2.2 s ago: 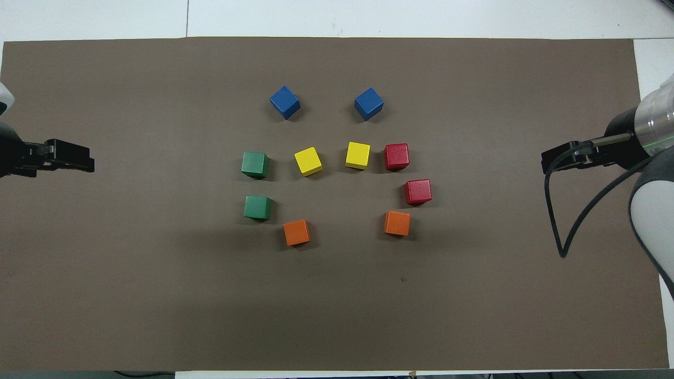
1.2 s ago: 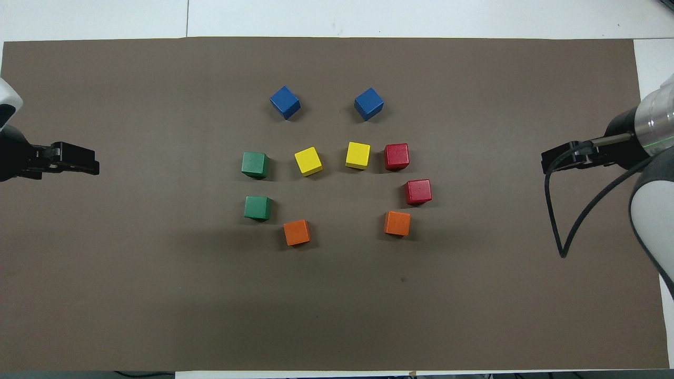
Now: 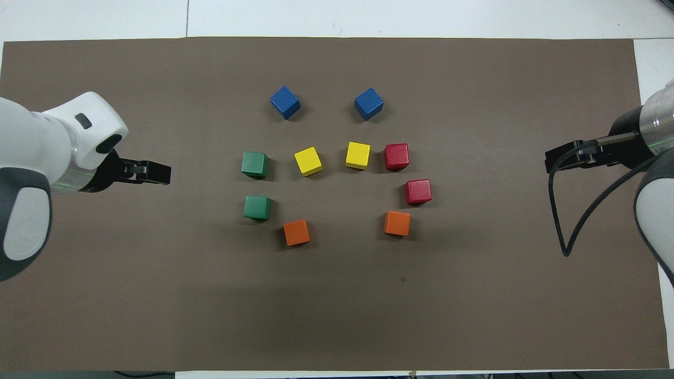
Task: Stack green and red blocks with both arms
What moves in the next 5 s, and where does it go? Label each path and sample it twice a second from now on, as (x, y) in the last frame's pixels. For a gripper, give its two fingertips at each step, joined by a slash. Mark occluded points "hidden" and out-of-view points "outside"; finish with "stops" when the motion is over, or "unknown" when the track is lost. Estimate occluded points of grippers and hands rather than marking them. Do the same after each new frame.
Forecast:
green block: (256, 207) (256, 207) (256, 207) (256, 207) hidden hidden hidden (208, 203) (109, 209) (61, 231) (82, 233)
red block: (418, 192) (418, 192) (418, 192) (418, 192) (418, 192) (418, 192) (419, 192) (441, 174) (483, 146) (504, 148) (511, 154)
robot's left gripper: (180, 181)/(133, 178) (229, 188)/(188, 181) (258, 197)/(220, 189) (272, 201)/(236, 194) (275, 207)/(240, 199) (276, 213)/(244, 206) (268, 212)/(248, 208) (214, 198)/(191, 197) (81, 217)/(57, 216) (85, 235)/(63, 234) (102, 232)/(81, 230)
robot's right gripper: (607, 160)/(551, 166) (555, 146)/(501, 154) (476, 158)/(429, 163) (462, 160)/(420, 165) (442, 160)/(402, 164) (437, 169)/(400, 172) (437, 183)/(401, 186) (457, 155)/(434, 158) (517, 125)/(494, 129) (521, 137)/(499, 140) (525, 142)/(504, 146)

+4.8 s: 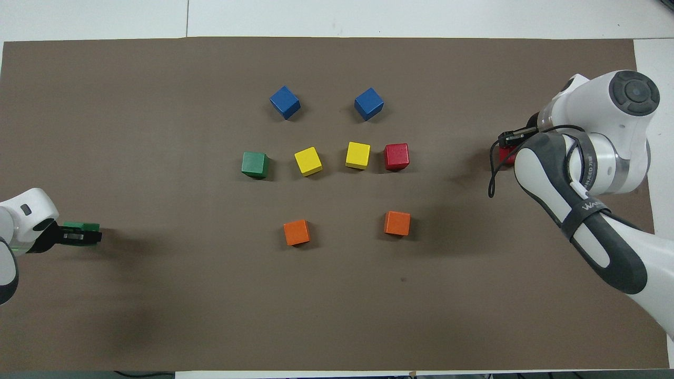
red block: (396, 156) (396, 156) (396, 156) (396, 156) (396, 156) (396, 156) (396, 157) (423, 150) (490, 128) (519, 129) (518, 140)
robot's left gripper: (100, 234)/(79, 233) (104, 231)/(84, 230) (104, 228)/(84, 228) (105, 228)/(84, 228) (105, 222)/(68, 222) (141, 163)/(98, 164) (230, 152)/(190, 151) (261, 158)/(224, 154) (270, 163)/(234, 157) (271, 167)/(236, 160) (265, 168)/(245, 164)
robot's right gripper: (526, 142)/(505, 146) (527, 141)/(500, 146) (529, 121)/(487, 127) (433, 133)/(391, 135) (423, 124)/(383, 123) (417, 135)/(379, 133) (415, 147)/(379, 146) (411, 149)/(390, 149) (518, 112)/(493, 116) (538, 118)/(515, 122) (529, 130)/(506, 132)

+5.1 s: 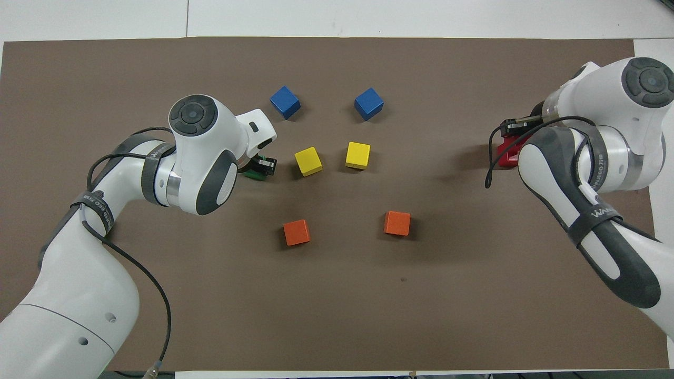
green block: (254, 167) (190, 157) (78, 179) (57, 209) (69, 218) stops
robot's left gripper: (264, 169)/(244, 165) (206, 157)/(183, 156) (93, 182)/(68, 180) (73, 213)/(50, 211) (83, 220)/(61, 218) (87, 220)/(65, 218) (84, 222)/(62, 220) (85, 223)/(63, 221) (87, 223)/(54, 220) (63, 213)/(20, 212) (52, 190)/outside
robot's right gripper: (531, 132)/(508, 134) (540, 136)/(517, 137) (536, 138)/(513, 138) (532, 142)/(510, 142) (532, 143)/(510, 143) (542, 142)/(504, 142) (550, 133)/(509, 134) (582, 133)/(529, 139) (627, 168)/(565, 173) (633, 170)/(571, 175) (623, 171)/(564, 175)

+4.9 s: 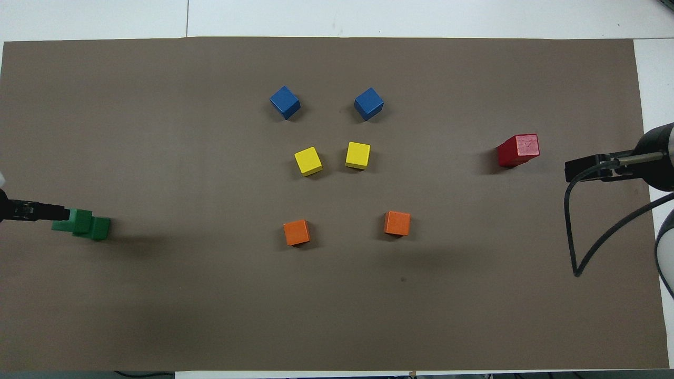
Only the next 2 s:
robot's left gripper: (47, 198)/outside (47, 188)/outside (70, 193)/(15, 200) (65, 177)/(8, 182) (66, 177)/(10, 183)

